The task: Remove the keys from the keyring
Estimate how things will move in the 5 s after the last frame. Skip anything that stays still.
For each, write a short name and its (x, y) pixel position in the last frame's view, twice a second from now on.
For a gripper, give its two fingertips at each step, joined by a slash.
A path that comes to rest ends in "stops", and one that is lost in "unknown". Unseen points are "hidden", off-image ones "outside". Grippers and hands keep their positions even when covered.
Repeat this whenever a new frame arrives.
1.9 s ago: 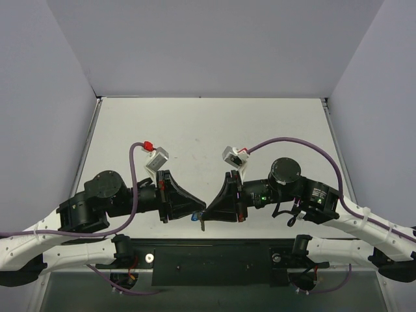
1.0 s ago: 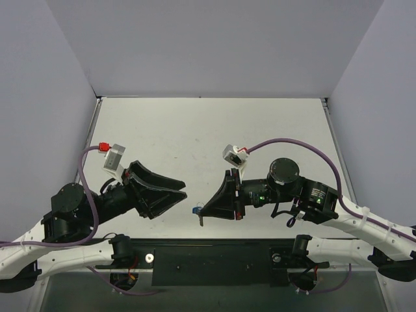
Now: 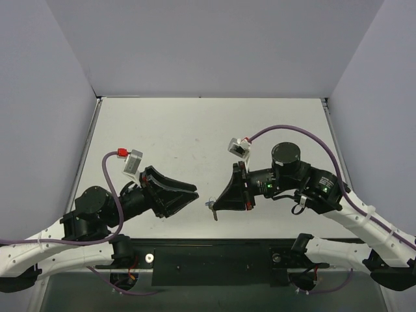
metal key: (214, 213) (215, 215) (215, 216) (216, 215) (216, 215) (216, 214) (216, 208) (216, 197) (216, 190) stops
keyring with blue tag: (210, 203) (209, 208) (208, 209) (210, 208) (211, 207) (209, 214) (209, 209) (209, 201) (210, 193) (210, 191) (210, 188)
robot's left gripper: (196, 187)/(199, 193) (199, 187)/(201, 193) (204, 191)/(205, 196) (209, 197)/(210, 202) (209, 201)/(210, 206) (211, 205)/(211, 205) (211, 200)/(211, 200) (210, 190)/(210, 190) (210, 184)/(210, 184) (209, 180)/(209, 180) (210, 179)/(210, 179)
robot's right gripper: (213, 207)/(214, 206) (213, 210)/(213, 209) (212, 210)/(212, 208) (212, 209)/(212, 208) (212, 209)/(212, 208) (213, 209)/(213, 208) (216, 205)/(217, 196) (216, 184)/(219, 178) (215, 177)/(217, 172) (210, 178)/(213, 174) (209, 178)/(210, 177)

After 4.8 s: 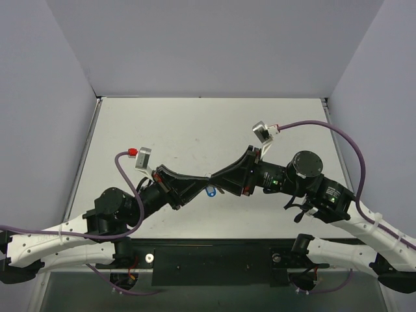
metal key: (218, 187) (217, 189) (217, 193) (216, 197) (216, 198) (216, 199) (215, 205) (215, 214) (214, 217) (214, 212) (213, 207)
keyring with blue tag: (211, 190) (209, 186) (208, 189) (206, 195) (206, 196) (207, 196) (206, 201) (205, 209) (205, 211) (206, 206) (207, 201)
robot's left gripper: (210, 179)/(210, 179) (209, 178)/(209, 178) (200, 176)/(204, 183) (199, 177)/(201, 181) (204, 180)/(205, 183) (205, 183)/(205, 183) (206, 187)/(206, 187) (205, 199)/(205, 199) (207, 204)/(207, 204) (203, 192)/(205, 195) (190, 181)/(193, 190)
robot's right gripper: (209, 179)/(211, 176) (209, 177)/(210, 176) (213, 181)/(213, 180) (209, 190)/(209, 188) (210, 189)/(210, 187) (210, 188)/(210, 187) (206, 194)/(206, 192) (206, 206)/(206, 205) (207, 210)/(207, 208) (206, 201)/(206, 200) (210, 197)/(210, 196)

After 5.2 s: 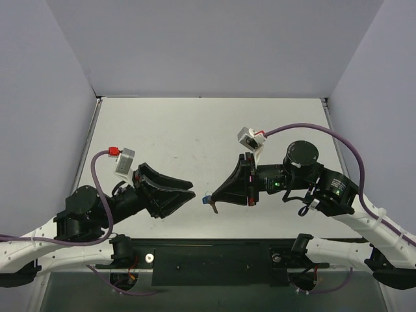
metal key: (213, 205) (212, 204) (212, 203) (212, 204) (212, 207) (213, 215) (216, 224) (220, 216) (221, 210) (228, 195) (233, 188)
keyring with blue tag: (207, 199) (207, 198) (206, 198) (206, 197) (207, 200) (210, 205) hidden (212, 228) (209, 226) (196, 207) (176, 200)
robot's left gripper: (192, 183)/(195, 192) (206, 187)/(207, 193) (207, 190)/(208, 191) (208, 188)/(209, 189) (213, 192)/(213, 192) (217, 201)/(217, 201) (217, 213)/(217, 213) (211, 222)/(211, 222) (209, 223)/(209, 223) (200, 205)/(200, 205) (175, 192)/(175, 192)
robot's right gripper: (212, 196)/(212, 195) (211, 194)/(211, 192) (211, 194)/(211, 193) (211, 195)/(211, 193) (213, 199)/(213, 198) (215, 208)/(215, 206) (219, 216)/(219, 215) (217, 208)/(217, 206) (218, 203)/(218, 201) (226, 187)/(227, 186) (232, 180)/(233, 179)

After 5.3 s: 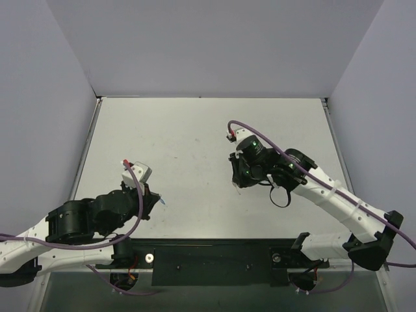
metal key: (236, 187) (251, 170) (262, 168) (273, 166) hidden hidden hidden hidden (276, 165) stops
keyring with blue tag: (162, 200) (149, 198) (150, 198) (152, 197) (157, 198) (176, 199) (200, 193) (224, 185) (249, 176) (254, 180) (255, 181)
robot's left gripper: (159, 196)/(159, 196) (146, 195)/(146, 195) (148, 192)/(148, 192) (149, 192)/(149, 192) (154, 194)/(154, 194) (171, 195)/(171, 195) (200, 184)/(200, 184) (231, 171)/(231, 171) (244, 163)/(256, 166) (238, 151)/(256, 154) (185, 158)/(205, 162)
robot's right gripper: (234, 180)/(236, 179) (253, 161)/(255, 161) (267, 163)/(268, 162) (261, 163)/(272, 163) (249, 174)/(272, 173) (250, 185)/(273, 185) (254, 182)/(277, 185) (273, 180)/(295, 190) (281, 177)/(302, 190) (279, 178)/(300, 191) (268, 179)/(291, 188)

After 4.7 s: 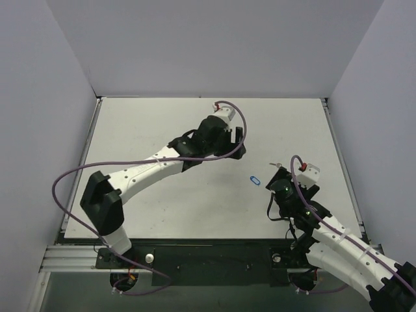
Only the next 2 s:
robot's left gripper: (226, 147)/(244, 150) (169, 173)/(188, 177) (142, 184)/(162, 188) stops
robot's right gripper: (276, 178)/(298, 190) (265, 179)/(288, 188) (267, 179)/(289, 188) (270, 170)/(293, 179) (275, 188)/(299, 196)

